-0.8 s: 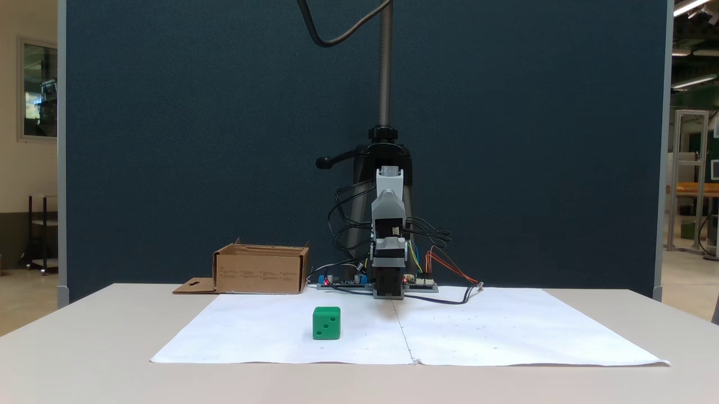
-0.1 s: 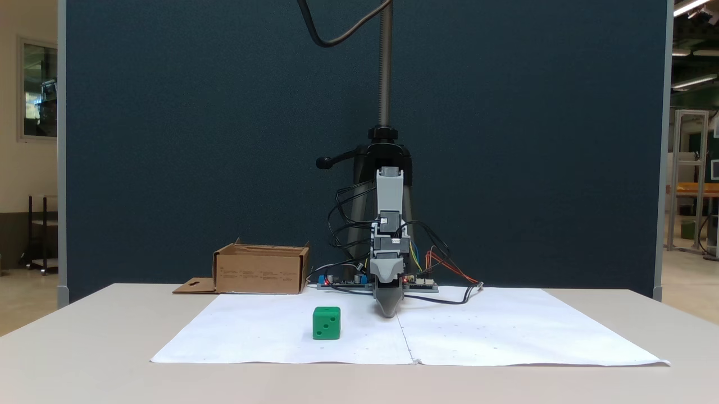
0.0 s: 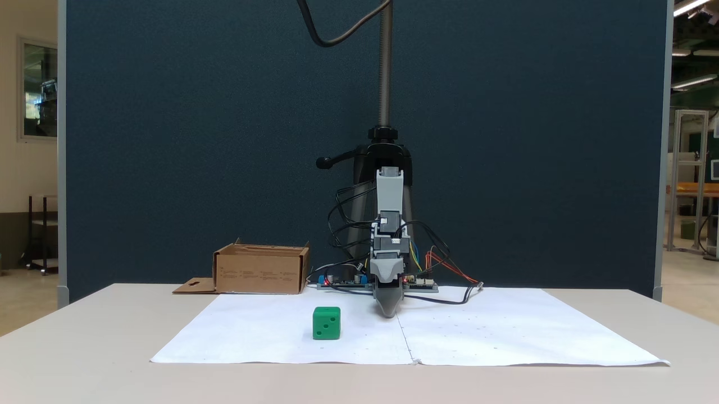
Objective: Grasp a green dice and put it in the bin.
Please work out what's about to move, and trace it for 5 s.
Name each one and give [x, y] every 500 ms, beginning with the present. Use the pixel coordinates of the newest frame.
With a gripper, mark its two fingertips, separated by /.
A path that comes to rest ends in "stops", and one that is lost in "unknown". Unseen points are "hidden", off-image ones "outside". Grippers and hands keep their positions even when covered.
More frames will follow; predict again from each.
gray robot gripper: [389, 316]/[389, 315] [375, 276]/[381, 290] [363, 245]/[374, 268] [353, 250]/[363, 256] [337, 246]/[348, 250] [330, 255]/[337, 257] [325, 283]/[332, 280] [316, 316]/[325, 309] [315, 336]/[325, 327] [318, 340]/[328, 330] [321, 340]/[330, 331]

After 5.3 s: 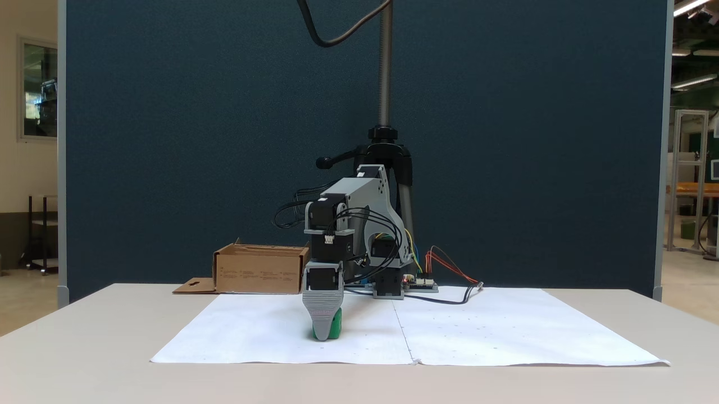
green dice: [327, 323] [328, 248] [270, 206] [248, 218] [254, 234] hidden hidden hidden hidden hidden hidden
gray robot gripper: [321, 339]/[330, 331] [315, 258]/[336, 258] [250, 210]/[280, 221] [233, 220]/[258, 229] [238, 234]/[266, 239] [229, 225]/[263, 237] [249, 202]/[283, 227] [327, 207]/[346, 235] [380, 253]/[385, 267] [382, 272]/[385, 281] [384, 292]/[385, 295]

